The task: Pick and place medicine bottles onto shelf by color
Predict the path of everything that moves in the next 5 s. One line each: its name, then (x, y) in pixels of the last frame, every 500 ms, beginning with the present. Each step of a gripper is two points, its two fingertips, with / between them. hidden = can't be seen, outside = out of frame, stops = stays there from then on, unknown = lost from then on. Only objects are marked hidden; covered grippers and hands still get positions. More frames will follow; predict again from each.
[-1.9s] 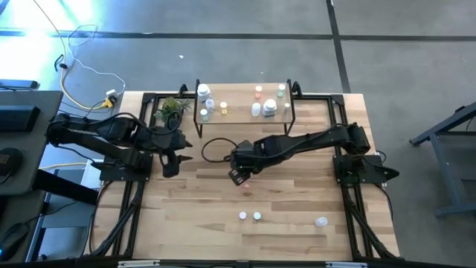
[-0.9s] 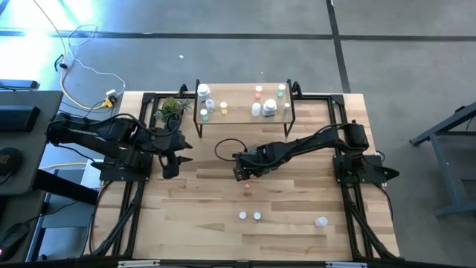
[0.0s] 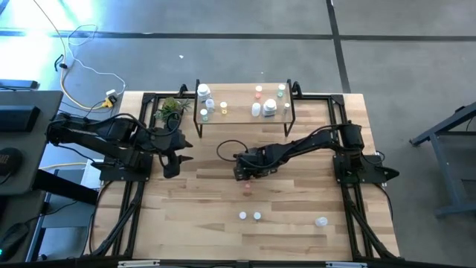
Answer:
pink bottle with white cap: (247, 183) (248, 183) hidden hidden hidden hidden (207, 128) (206, 127) (207, 127) (209, 126) (212, 121)
robot's left gripper: (193, 147)/(193, 158) (193, 147)/(193, 158) (193, 148)/(193, 158) (192, 147)/(193, 160) (200, 141)/(203, 153) (208, 135)/(210, 146) (212, 128)/(215, 138) (214, 131)/(215, 136) (213, 131)/(214, 135) (214, 130)/(214, 134) (213, 122)/(214, 126)
robot's right gripper: (244, 176)/(252, 175) (247, 176)/(252, 175) (233, 173)/(237, 172) (215, 158)/(219, 155) (211, 139)/(215, 135) (208, 128)/(212, 123) (205, 125)/(209, 121) (206, 125)/(210, 120) (206, 123)/(210, 119) (205, 125)/(212, 116) (212, 119)/(215, 106)

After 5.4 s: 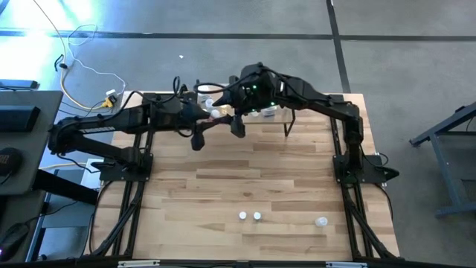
pink bottle with white cap: (215, 117) (219, 115) (221, 114) (224, 109) (230, 95) (237, 82) hidden hidden hidden hidden hidden
robot's left gripper: (218, 117)/(219, 122) (224, 116)/(225, 120) (225, 115)/(226, 119) (224, 113)/(226, 120) (217, 100)/(223, 112) (215, 96)/(221, 106) (212, 95)/(218, 105) stops
robot's right gripper: (214, 119)/(214, 105) (218, 120)/(218, 108) (218, 117)/(218, 111) (219, 116)/(219, 110) (225, 102)/(226, 96) (234, 81)/(236, 76) (238, 92)/(240, 87) (240, 98)/(242, 94) (243, 101)/(245, 97) stops

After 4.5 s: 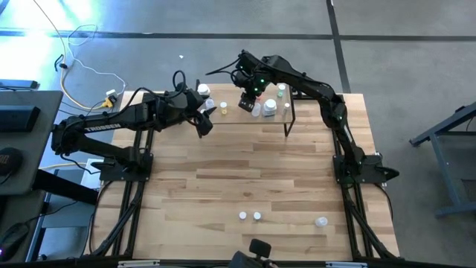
robot's left gripper: (209, 97)/(216, 107) (209, 97)/(216, 107) (209, 97)/(216, 107) (209, 100)/(216, 110) (216, 113)/(221, 124) (223, 134)/(226, 145) (234, 168)/(233, 180) (243, 190)/(241, 203) (246, 203)/(244, 216) (246, 210)/(245, 222) (246, 211)/(245, 223)
robot's right gripper: (244, 102)/(246, 98) (244, 103)/(246, 97) (243, 101)/(246, 95) (244, 97)/(247, 91) (247, 94)/(250, 87) (247, 98)/(250, 91) (244, 111)/(248, 104) (242, 120)/(246, 113) (246, 122)/(250, 115) stops

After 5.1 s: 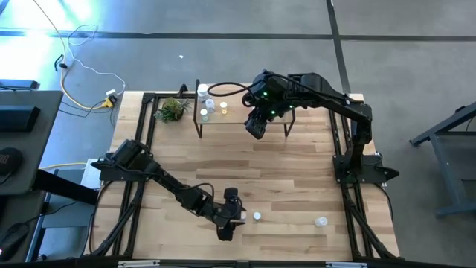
purple bottle with white cap: (242, 216) (242, 217) (242, 214) (245, 189) (238, 144) (222, 100) (222, 88) (223, 82) (227, 85) (231, 89) (237, 106)
robot's left gripper: (246, 212)/(244, 223) (246, 214)/(245, 220) (245, 212)/(244, 218) (248, 185)/(248, 192) (242, 141)/(243, 147) (226, 96)/(229, 101) (218, 68)/(222, 73) (225, 79)/(229, 83) (226, 86)/(230, 89) (233, 85)/(236, 89) (238, 102)/(240, 107)
robot's right gripper: (246, 124)/(250, 117) (246, 124)/(250, 117) (246, 124)/(250, 117) (250, 107)/(255, 100) (258, 88)/(264, 81) (262, 82)/(268, 75) (262, 82)/(268, 75) (265, 78)/(270, 70) (267, 73)/(273, 67) stops

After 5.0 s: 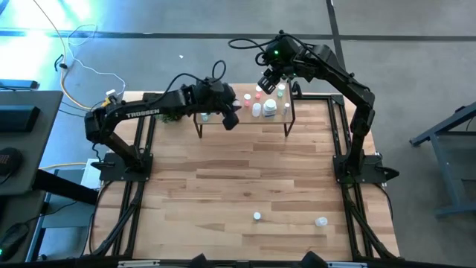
purple bottle with white cap: (237, 106) (241, 116) stops
robot's left gripper: (238, 102)/(240, 107) (242, 112)/(244, 117) (241, 109)/(244, 114) (241, 110)/(244, 115) (241, 108)/(245, 114) (241, 106)/(245, 114) (237, 101)/(243, 109) (229, 108)/(233, 117) (218, 140)/(219, 149) (211, 163)/(211, 173) (209, 171)/(207, 181)
robot's right gripper: (267, 73)/(273, 66) (267, 73)/(273, 66) (267, 74)/(273, 67) (267, 74)/(273, 67) (267, 74)/(273, 67) (270, 77)/(276, 70) (277, 77)/(283, 70) (276, 104)/(280, 97) (270, 141)/(274, 134) (265, 184)/(267, 176) (262, 203)/(262, 194)

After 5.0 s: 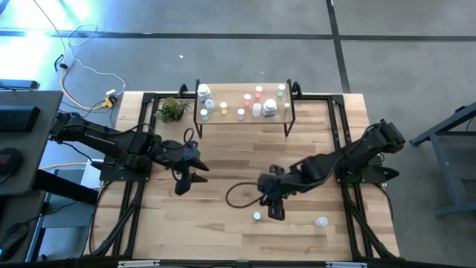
teal bottle with white cap: (257, 217) (257, 217) hidden hidden hidden hidden hidden hidden hidden (231, 96) (243, 60)
robot's left gripper: (209, 171)/(207, 181) (208, 172)/(207, 182) (208, 169)/(207, 179) (208, 168)/(208, 178) (208, 168)/(208, 178) (208, 168)/(208, 178) (210, 158)/(210, 168) (208, 133)/(209, 143) (204, 113)/(206, 123) (200, 103)/(203, 112) (197, 99)/(201, 108)
robot's right gripper: (262, 203)/(262, 194) (256, 211)/(256, 202) (257, 220)/(255, 211) (257, 221)/(255, 212) (256, 220)/(255, 213) (255, 219)/(254, 213) (244, 211)/(244, 205) (228, 185)/(229, 179) (224, 149)/(226, 143) (228, 98)/(231, 93) (240, 61)/(244, 57)

